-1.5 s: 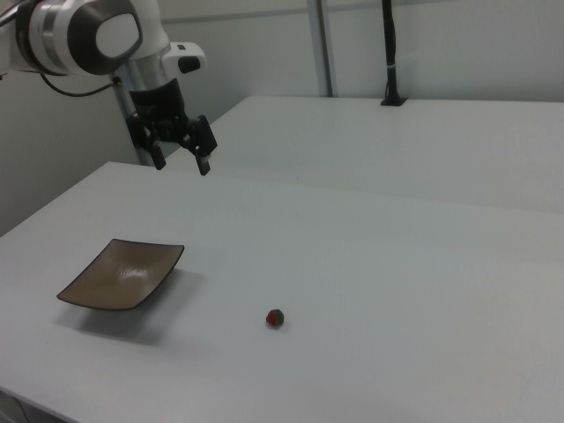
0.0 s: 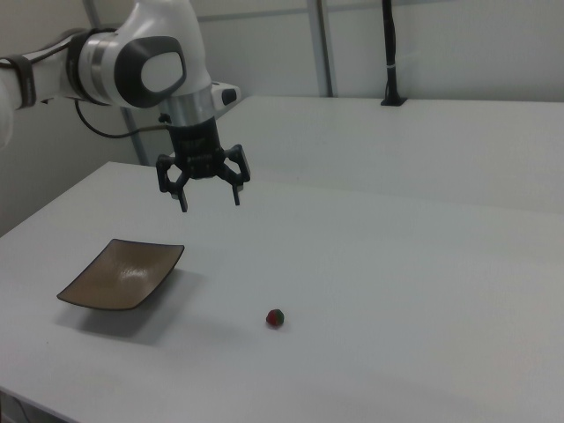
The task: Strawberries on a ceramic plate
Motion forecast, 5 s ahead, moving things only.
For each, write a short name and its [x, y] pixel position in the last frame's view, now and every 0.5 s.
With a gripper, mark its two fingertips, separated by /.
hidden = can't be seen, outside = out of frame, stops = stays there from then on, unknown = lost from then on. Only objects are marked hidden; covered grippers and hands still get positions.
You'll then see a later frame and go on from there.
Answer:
red strawberry: [275, 318] [275, 318] [275, 318] [275, 318] [275, 318] [275, 318] [263, 301] [241, 270] [206, 245] [146, 233] [121, 237]
gripper: [236, 204]/[188, 210] [262, 217]/[215, 227] [289, 260]/[243, 270] [293, 289]/[249, 299] [297, 308]/[254, 318] [286, 319]/[267, 323] [283, 313]/[267, 317] [263, 277]/[245, 281] [216, 240]/[197, 242] [144, 228]/[127, 229] [127, 235]/[111, 235]

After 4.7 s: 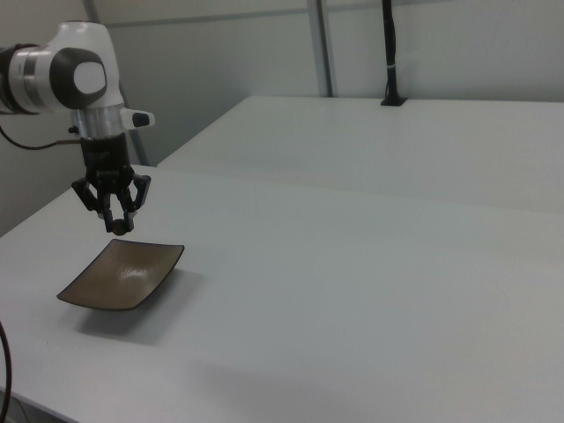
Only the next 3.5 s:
red strawberry: [119, 227] [122, 245] [124, 261] [121, 273] [122, 276] [123, 278] stops
gripper: [130, 231]/[113, 231] [128, 244]/[114, 243] [130, 269]/[118, 267] [128, 277]/[116, 275] [133, 280]/[115, 276] [141, 270]/[108, 263] [162, 211]/[130, 203] [200, 177]/[167, 168]

